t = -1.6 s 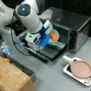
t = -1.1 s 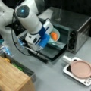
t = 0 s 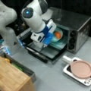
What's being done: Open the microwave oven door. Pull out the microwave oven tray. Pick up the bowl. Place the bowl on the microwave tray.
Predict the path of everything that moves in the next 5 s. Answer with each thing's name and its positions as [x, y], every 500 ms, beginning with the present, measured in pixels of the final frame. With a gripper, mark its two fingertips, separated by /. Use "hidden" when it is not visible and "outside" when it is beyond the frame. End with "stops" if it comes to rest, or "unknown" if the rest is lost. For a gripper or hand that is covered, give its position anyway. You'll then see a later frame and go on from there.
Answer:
mint green bowl: [55, 35] [55, 35] [54, 36] [53, 37] stops
orange toy food: [57, 35] [57, 35] [56, 36] [55, 37] [55, 37] [55, 37] [55, 37] [55, 37] [55, 37] hidden hidden
gripper: [50, 40]/[50, 40] [49, 41]/[49, 41] [50, 41]/[50, 41] [48, 44]/[52, 39] [47, 45]/[53, 36] [43, 40]/[50, 32] [39, 42]/[47, 34] [40, 49]/[48, 40] [46, 53]/[53, 43] [48, 54]/[55, 44] [50, 58]/[56, 48]

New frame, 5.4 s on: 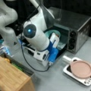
glass oven door: [45, 49] [45, 49] [45, 49] [45, 49] [45, 49] [45, 49] [45, 49] [45, 48] [45, 45] [45, 43] [47, 39]
gripper: [51, 60]/[56, 50] [50, 63]/[55, 52] [49, 63]/[54, 52] [50, 63]/[55, 52] [50, 63]/[55, 52] [51, 63]/[55, 52] [51, 62]/[56, 52] [51, 60]/[56, 50] [52, 58]/[57, 47] [53, 52]/[59, 42] [55, 47]/[62, 38]

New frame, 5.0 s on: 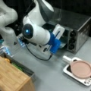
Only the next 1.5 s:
glass oven door: [47, 39] [49, 37] [51, 35] [53, 35]
metal oven tray: [56, 40] [57, 38] [59, 37] hidden
gripper: [55, 47]/[62, 38] [56, 44]/[63, 34] [58, 36]/[66, 26] [58, 31]/[66, 21]

